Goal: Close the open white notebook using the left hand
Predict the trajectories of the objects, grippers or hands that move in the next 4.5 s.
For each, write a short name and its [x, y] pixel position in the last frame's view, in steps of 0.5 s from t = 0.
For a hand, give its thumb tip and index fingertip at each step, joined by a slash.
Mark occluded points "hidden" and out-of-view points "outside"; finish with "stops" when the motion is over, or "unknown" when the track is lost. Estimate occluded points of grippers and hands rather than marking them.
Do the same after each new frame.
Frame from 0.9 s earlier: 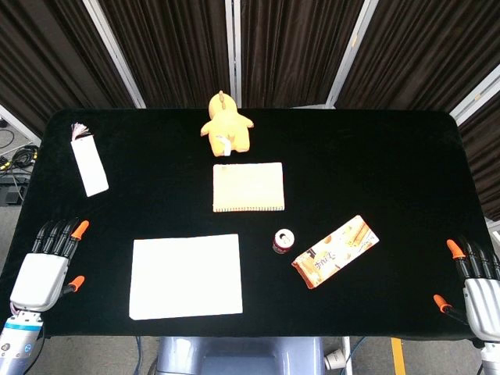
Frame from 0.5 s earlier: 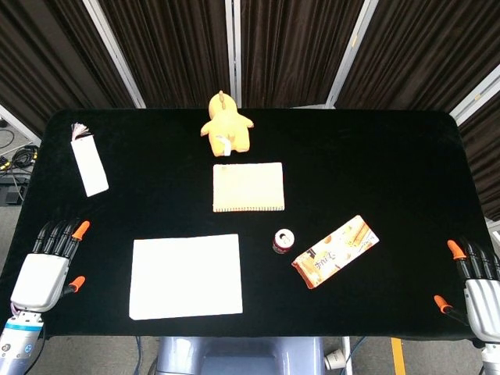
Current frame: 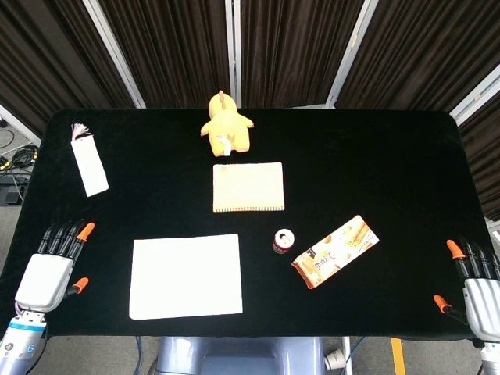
white notebook: [186, 277] [186, 277] [186, 277] [186, 277] [187, 274] [192, 270] [198, 269] [202, 269] [209, 271] [212, 272]
left robot hand: [87, 279]/[93, 223] [106, 302]/[128, 252] [124, 316]/[150, 269] [137, 322]/[166, 278] [143, 313]/[172, 271] [149, 302]/[176, 262] [156, 293]/[182, 253] [164, 282]/[191, 239] [181, 275]/[208, 231] [175, 271]/[199, 228]
right robot hand: [435, 296]/[448, 241] [436, 297]/[449, 241] [436, 297]/[450, 241] [436, 297]/[451, 241] [445, 301]/[462, 246] [447, 302]/[466, 247] [442, 299]/[460, 244] [438, 298]/[454, 242] stops

